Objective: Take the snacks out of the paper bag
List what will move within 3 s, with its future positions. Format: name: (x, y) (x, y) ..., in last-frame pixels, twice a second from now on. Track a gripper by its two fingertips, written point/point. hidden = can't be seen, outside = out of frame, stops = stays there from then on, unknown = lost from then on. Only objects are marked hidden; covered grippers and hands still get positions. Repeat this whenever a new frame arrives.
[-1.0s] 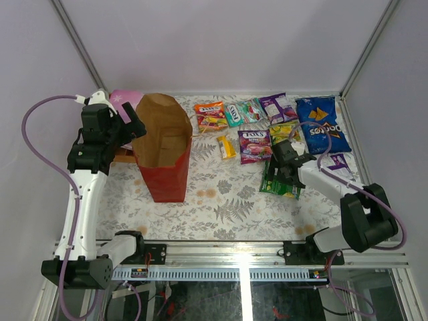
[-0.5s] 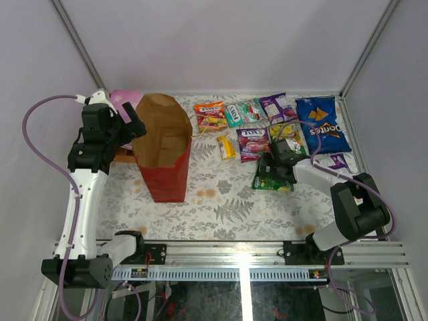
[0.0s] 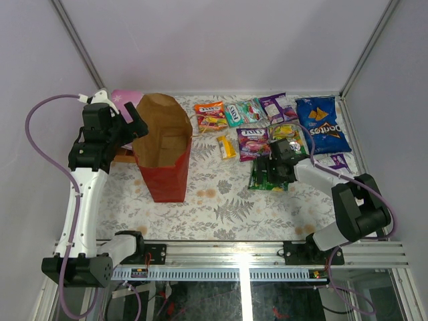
green snack packet: (270, 174) (273, 178) (273, 178) (273, 178) (273, 177) (280, 176) (284, 177)
robot's left gripper: (123, 135)/(146, 125) (126, 133)/(149, 124) (125, 133)/(149, 124) (125, 133)/(149, 124) (125, 133)/(149, 124) (130, 134)/(152, 125) (126, 125)/(150, 117)
robot's right gripper: (257, 183)/(278, 182) (270, 182)/(292, 183) (261, 161)/(282, 165) (256, 172)/(278, 174) (255, 175)/(277, 174) (264, 177)/(285, 173) (261, 160)/(284, 156)

